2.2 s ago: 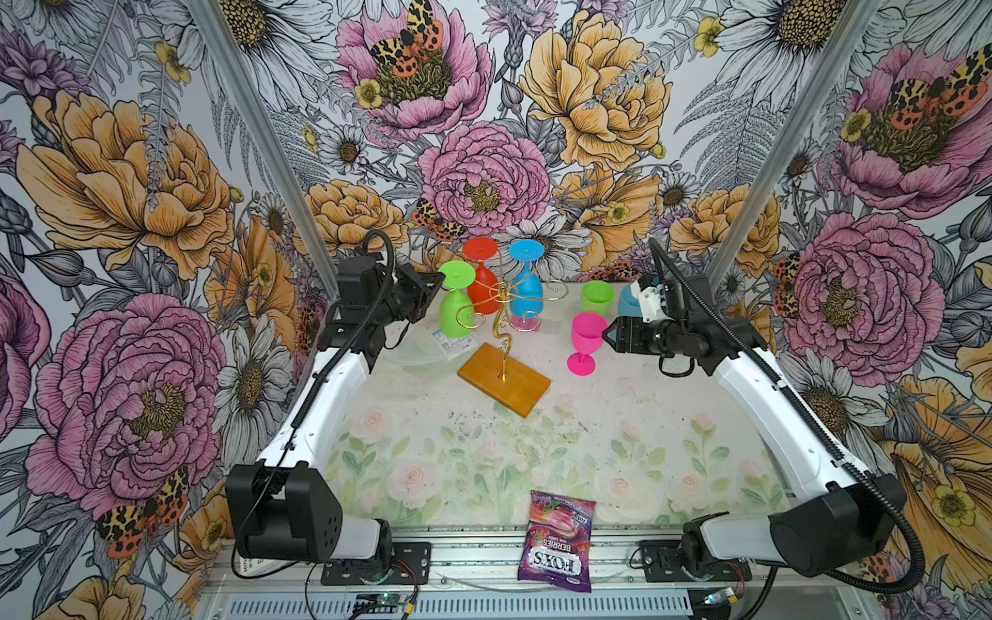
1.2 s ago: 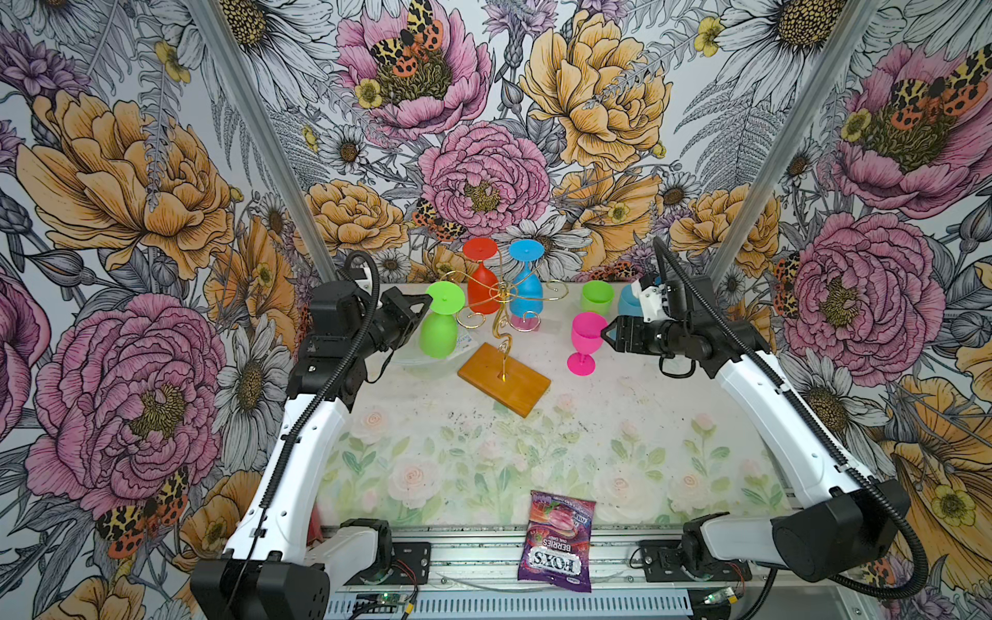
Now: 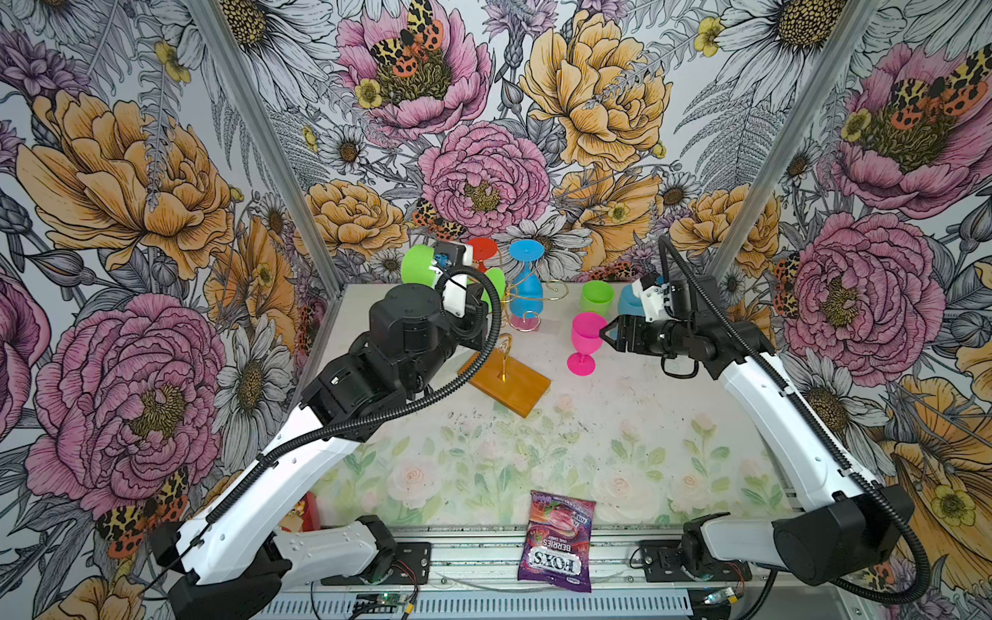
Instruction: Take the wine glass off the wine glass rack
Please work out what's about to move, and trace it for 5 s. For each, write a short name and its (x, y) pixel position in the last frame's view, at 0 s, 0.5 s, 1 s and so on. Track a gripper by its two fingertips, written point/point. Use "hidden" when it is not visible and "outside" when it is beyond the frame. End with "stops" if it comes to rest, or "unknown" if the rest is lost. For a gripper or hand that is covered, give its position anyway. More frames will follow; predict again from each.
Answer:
green wine glass: (442, 273) (508, 260) (603, 316) (622, 381) (605, 401) (601, 391) (600, 387) (600, 385) (608, 378) (627, 363) (642, 348)
robot's left gripper: (478, 286)/(481, 287) (548, 311)/(550, 312) (612, 381)/(613, 384) (612, 441)/(612, 443) (591, 454)/(590, 456) (586, 445)/(585, 447) (587, 436)/(586, 437) (585, 435)/(584, 436) (589, 428)/(584, 439) (578, 404)/(581, 440) (505, 358)/(537, 395)
robot's right gripper: (602, 333)/(626, 336) (615, 328)/(639, 334) (635, 329)/(659, 339) (643, 352)/(672, 363) (647, 328)/(675, 337) (617, 348)/(640, 352) (617, 361)/(632, 363) (624, 363)/(625, 363) (627, 361)/(627, 361) (646, 338)/(647, 338) (674, 330)/(674, 330)

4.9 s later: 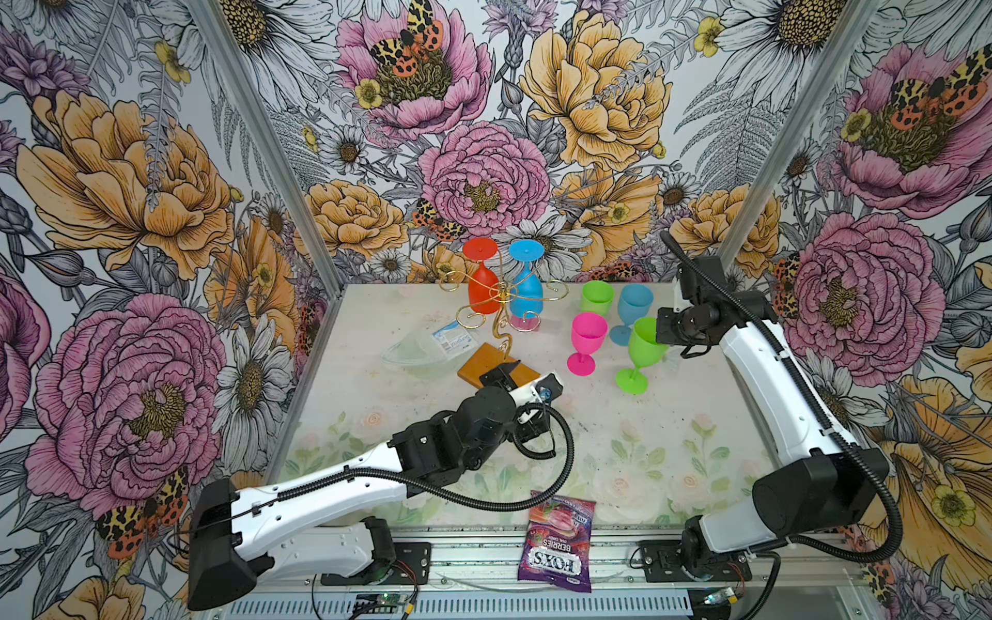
green wine glass: (643, 350) (639, 336) (631, 335) stops
robot's left gripper: (519, 362)/(547, 401) (477, 363)/(514, 392) (445, 357)/(487, 374) (420, 354)/(463, 363) (408, 345)/(453, 351) (394, 328)/(439, 328) (380, 295)/(417, 281) (415, 247)/(432, 233) (447, 259)/(458, 245) (456, 255)/(464, 243) (466, 254)/(472, 246)
robot's right gripper: (670, 332)/(671, 332) (665, 320)/(666, 320) (657, 319)/(657, 319) (650, 322)/(651, 322) (646, 322)/(649, 322) (638, 318)/(656, 320) (630, 312)/(656, 316) (613, 336)/(638, 337) stops

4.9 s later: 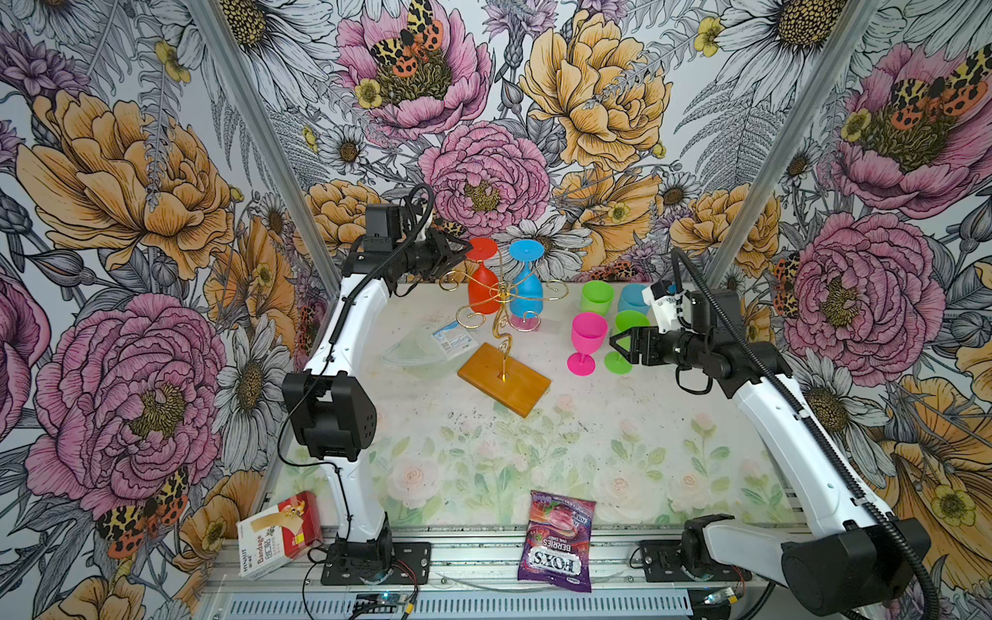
red wine glass: (484, 279) (484, 274) (476, 270) (480, 271) (483, 275) (475, 275) (462, 259) (467, 228) (494, 233) (564, 309) (578, 360)
robot's left gripper: (465, 254)/(471, 246) (468, 252)/(470, 249) (469, 247)/(470, 246) (475, 245)/(476, 244) (480, 245)/(481, 244) (473, 249)/(474, 248) (443, 247)/(443, 246) (458, 231)/(459, 231) (531, 278)/(533, 280) (570, 371)/(571, 373) (572, 424)/(572, 426)
robot's right gripper: (611, 341)/(633, 340) (611, 342)/(634, 341) (611, 341)/(634, 341) (612, 342)/(635, 342) (612, 341)/(635, 341) (612, 340)/(634, 340) (611, 339)/(634, 340) (612, 339)/(634, 340) (616, 330)/(638, 334) (624, 325)/(644, 334) (626, 331)/(648, 341)

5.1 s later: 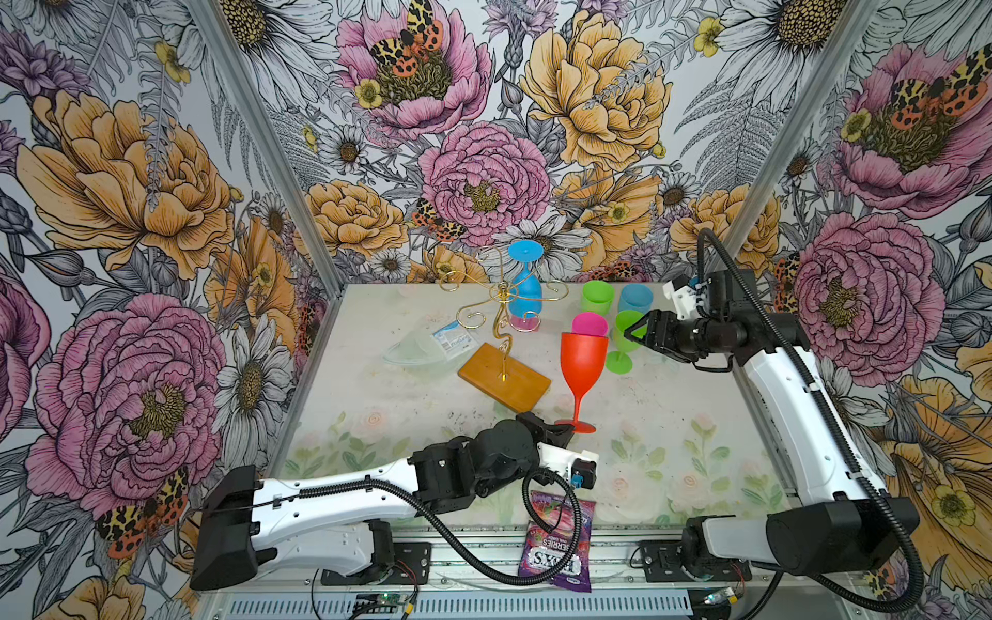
red wine glass: (581, 374) (586, 385) (588, 378) (589, 377) (589, 375) (595, 367) (595, 357) (585, 361) (578, 363) (575, 368) (574, 371)
robot's left gripper: (572, 427)/(572, 429) (569, 435)/(568, 436) (569, 423)/(568, 424) (568, 421)/(567, 422) (566, 419)/(564, 421) (568, 417)/(564, 430) (517, 378)/(539, 419) (484, 373)/(517, 407) (470, 366)/(505, 395) (458, 357)/(495, 382) (453, 355)/(491, 379)
robot's right gripper: (626, 333)/(648, 343) (618, 329)/(641, 335) (607, 353)/(626, 355) (613, 357)/(618, 357) (616, 357)/(617, 357) (621, 345)/(621, 345) (624, 340)/(625, 340) (608, 345)/(608, 345) (600, 346)/(600, 346) (597, 350)/(597, 350) (594, 352)/(597, 352)

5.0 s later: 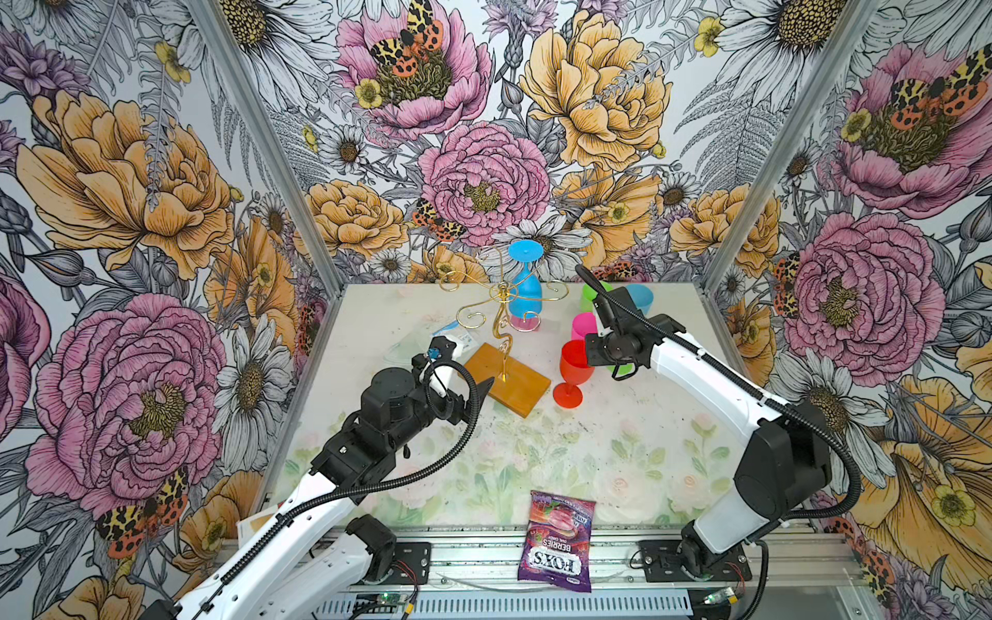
robot's right gripper: (594, 352)/(596, 352) (586, 353)/(597, 352) (601, 316)/(621, 320) (578, 260)/(596, 267) (547, 243)/(561, 250) (538, 251)/(546, 257) (538, 246)/(544, 251) (538, 247)/(541, 250) (540, 243)/(540, 243) stops

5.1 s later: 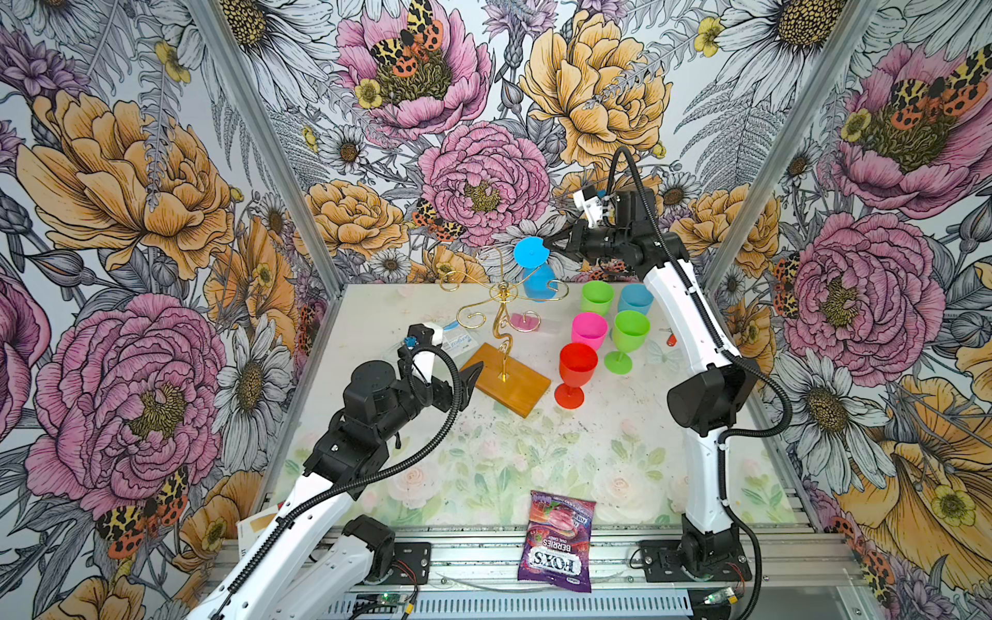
blue wine glass: (536, 270) (537, 277) (535, 280) (523, 268) (526, 262) (558, 257) (586, 273) (598, 307) (597, 323) (598, 332) (598, 333)
robot's left gripper: (441, 343)/(481, 364) (441, 344)/(481, 364) (441, 343)/(481, 363) (441, 343)/(481, 363) (440, 342)/(479, 363) (445, 344)/(483, 366) (463, 320)/(496, 335) (519, 314)/(540, 325) (561, 321)/(576, 327) (582, 330)/(592, 332) (589, 331)/(592, 331)
robot's right gripper: (547, 242)/(547, 242) (551, 249)/(551, 249) (539, 254)/(539, 254) (530, 242)/(530, 242) (535, 231)/(535, 231) (566, 229)/(566, 229) (600, 248)/(600, 248) (612, 292)/(612, 292) (618, 315)/(618, 315) stops

